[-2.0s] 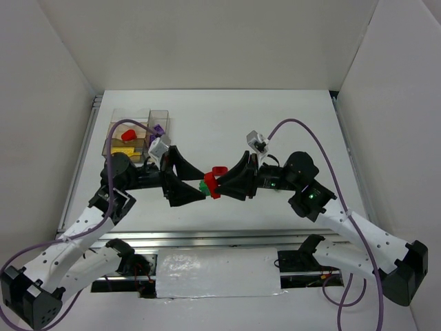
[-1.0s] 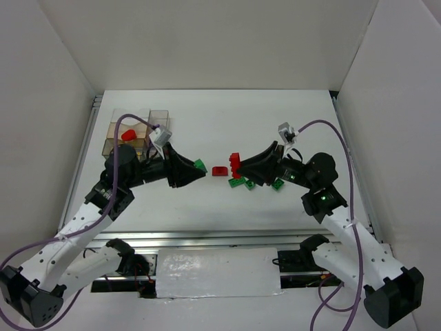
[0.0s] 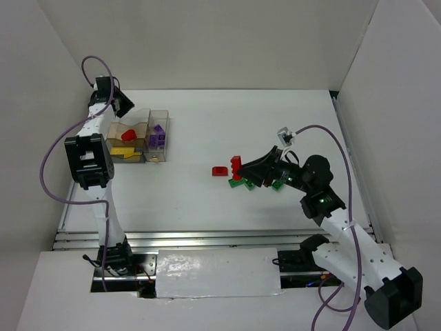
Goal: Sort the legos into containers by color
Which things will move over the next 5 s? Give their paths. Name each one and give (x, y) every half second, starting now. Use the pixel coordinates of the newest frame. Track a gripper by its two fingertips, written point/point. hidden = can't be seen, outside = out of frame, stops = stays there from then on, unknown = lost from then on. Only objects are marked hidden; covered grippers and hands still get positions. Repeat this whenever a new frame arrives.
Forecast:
small green lego brick: hidden (134, 114) (145, 121) (145, 121) (145, 121) hidden (145, 121) stops
long red lego brick: (236, 168) (233, 167) (232, 169) (234, 181) (238, 185) (170, 127) (130, 133) (133, 130) (141, 136) stops
robot's left gripper: (126, 111)/(132, 106) (119, 119)/(133, 105) (152, 107)/(166, 96) (231, 159)/(235, 174) (242, 178)/(242, 183) (171, 118)/(179, 115) (125, 133)/(128, 125) (126, 134)/(130, 118) (112, 121)/(122, 100) (128, 159)/(148, 150) (139, 173)/(159, 169)
robot's right gripper: (237, 170)/(240, 166) (234, 169)/(237, 166) (232, 168)/(234, 165) (238, 186)/(238, 181) (240, 188)/(239, 182) (240, 171)/(252, 166) (241, 172)/(255, 171) (239, 174)/(252, 174) (208, 163)/(229, 162) (210, 170)/(231, 164) (212, 175)/(224, 159)

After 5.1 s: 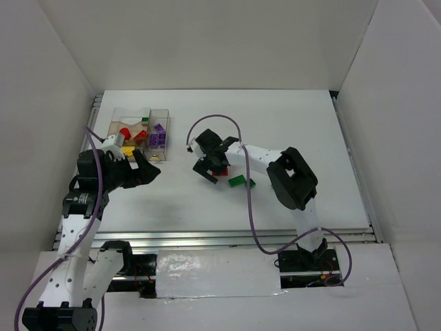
rounded red lego brick: (220, 171) (219, 170) (207, 164) (206, 173) (208, 174) (210, 174) (211, 173) (209, 171) (207, 169) (205, 165) (163, 139)
robot's left gripper: (140, 173)/(159, 169) (140, 173)/(160, 170) (165, 171)/(176, 174) (195, 170)/(198, 184) (203, 170)/(207, 184) (203, 169)/(208, 181) (202, 167)/(206, 182) (208, 168)/(210, 181) (210, 171)/(211, 181) (209, 167)/(211, 173) (139, 140)/(145, 134)
robot's right gripper: (214, 179)/(225, 162) (216, 171)/(220, 165) (207, 155)/(213, 152) (208, 172)/(207, 169) (209, 175)/(208, 170) (211, 173)/(211, 168) (215, 172)/(216, 167) (211, 173)/(212, 168) (208, 170)/(209, 164) (209, 169)/(213, 156) (248, 147)/(262, 148)

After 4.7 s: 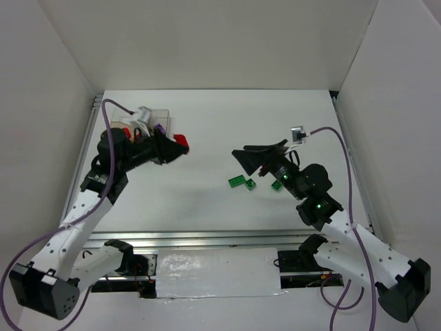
rounded red lego brick: (181, 143) (147, 135) (131, 132) (131, 132) (132, 132) (132, 132) (132, 132) (132, 132) (132, 132) hidden (132, 132)
long green lego brick: (237, 181) (237, 181) (237, 181) (237, 181) (237, 181) (237, 181) hidden hidden hidden hidden (134, 115)
robot's left gripper: (182, 147)/(188, 147) (131, 132)/(135, 124) (130, 133)/(134, 122) (127, 139)/(134, 119) (201, 139)/(222, 138) (217, 171)/(233, 185) (223, 175)/(236, 191) (230, 172)/(240, 184) (234, 177)/(235, 179) (186, 133)/(189, 133) (131, 109)/(133, 106)
robot's right gripper: (233, 150)/(244, 146) (247, 152)/(261, 153) (247, 154)/(263, 155) (245, 156)/(262, 157) (258, 160)/(277, 168) (266, 163)/(284, 169) (262, 167)/(281, 171) (263, 167)/(282, 171) (265, 167)/(284, 171) (264, 167)/(283, 171) (255, 171)/(274, 173)

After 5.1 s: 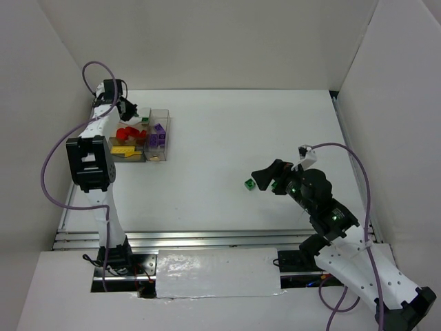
long green lego brick: (134, 115) (132, 121) hidden (127, 124) stops
square green lego brick: (250, 184) (250, 184) (250, 184) hidden hidden hidden hidden hidden (137, 120) stops
robot's left gripper: (133, 114)/(135, 112) (127, 119)/(135, 105) (176, 116)/(197, 110) (240, 171)/(256, 187) (240, 179)/(253, 195) (244, 177)/(250, 183) (144, 109)/(152, 105) (131, 111)/(138, 106) (121, 117)/(138, 106) (207, 116)/(228, 116) (261, 170)/(281, 180)
robot's right gripper: (253, 171)/(272, 174) (251, 171)/(270, 174) (267, 165)/(287, 173) (280, 166)/(299, 173) (276, 170)/(296, 175) (276, 170)/(296, 175) (262, 171)/(281, 175) (252, 171)/(270, 174) (250, 171)/(269, 174) (280, 157)/(299, 165) (305, 163)/(324, 173)

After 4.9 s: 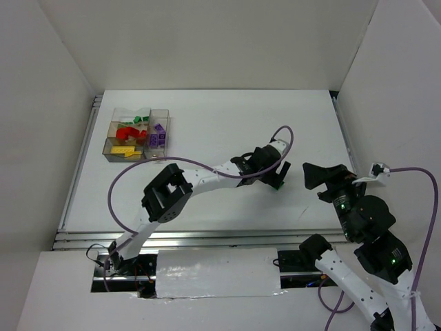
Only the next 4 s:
square green lego brick: (278, 184) hidden hidden hidden hidden (127, 121) stops
robot's left gripper: (261, 169)/(280, 179) (267, 172)/(285, 183) (262, 177)/(271, 181) (129, 103)/(137, 97) (113, 112)/(121, 105) (115, 122)/(127, 112) (110, 106)/(127, 92) (95, 118)/(120, 104) (96, 182)/(122, 173)
robot's right gripper: (305, 160)/(323, 170) (305, 166)/(324, 175) (302, 168)/(322, 176) (283, 169)/(303, 174) (274, 166)/(295, 170) (274, 166)/(294, 169) (273, 166)/(294, 169) (283, 159)/(305, 163) (297, 175)/(319, 176)

